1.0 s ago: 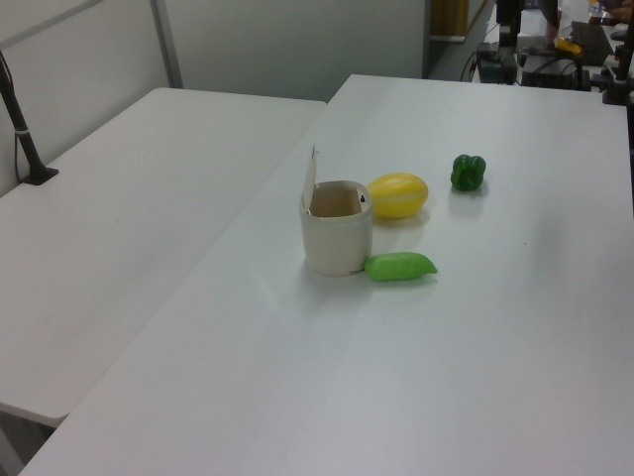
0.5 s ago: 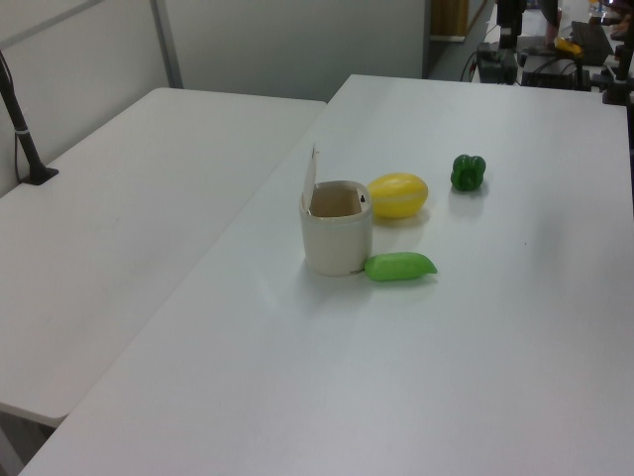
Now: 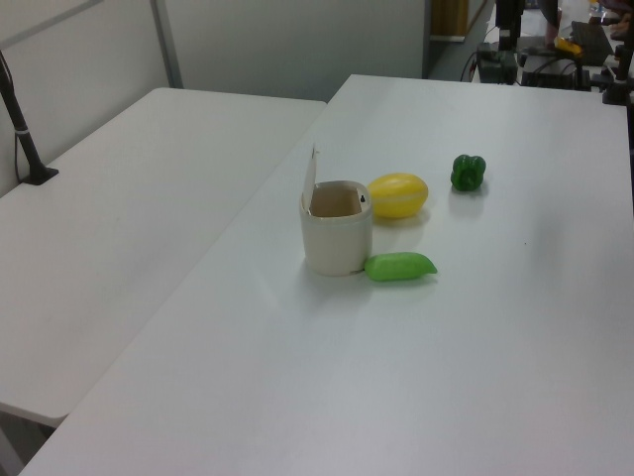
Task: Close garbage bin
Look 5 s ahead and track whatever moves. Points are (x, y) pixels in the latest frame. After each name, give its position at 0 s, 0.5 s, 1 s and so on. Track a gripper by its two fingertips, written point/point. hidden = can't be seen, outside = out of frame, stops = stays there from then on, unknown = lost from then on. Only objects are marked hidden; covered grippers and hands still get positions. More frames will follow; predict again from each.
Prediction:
gripper: (516, 37)/(507, 50) (514, 39)/(505, 50) (511, 44)/(504, 53) (504, 56)/(504, 57) (470, 57)/(470, 57) (400, 78)/(400, 79) (366, 96)/(366, 96) (326, 106)/(326, 106) (299, 127)/(299, 127) (295, 128)/(295, 129) (313, 160)/(313, 160)

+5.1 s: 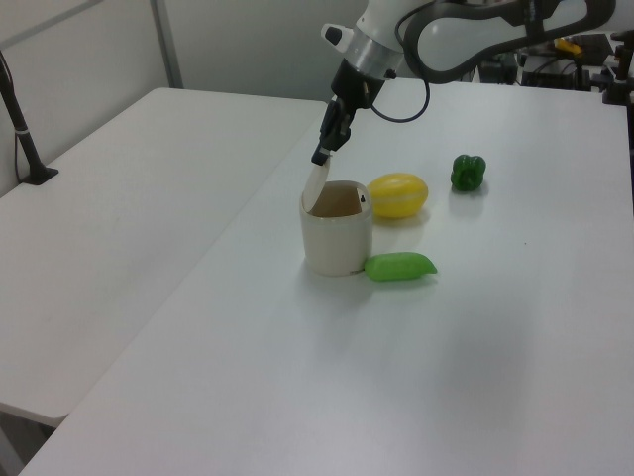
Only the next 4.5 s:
white garbage bin lid: (317, 182) (323, 185) (331, 192) (336, 198) stops
gripper: (316, 162)/(316, 162) (330, 159)/(330, 160) (349, 179)/(349, 179) (356, 197)/(356, 197) (356, 198)/(356, 198) (359, 177)/(359, 178) (422, 128)/(421, 130) (460, 107)/(457, 111) (472, 76)/(461, 87) (475, 69)/(462, 81)

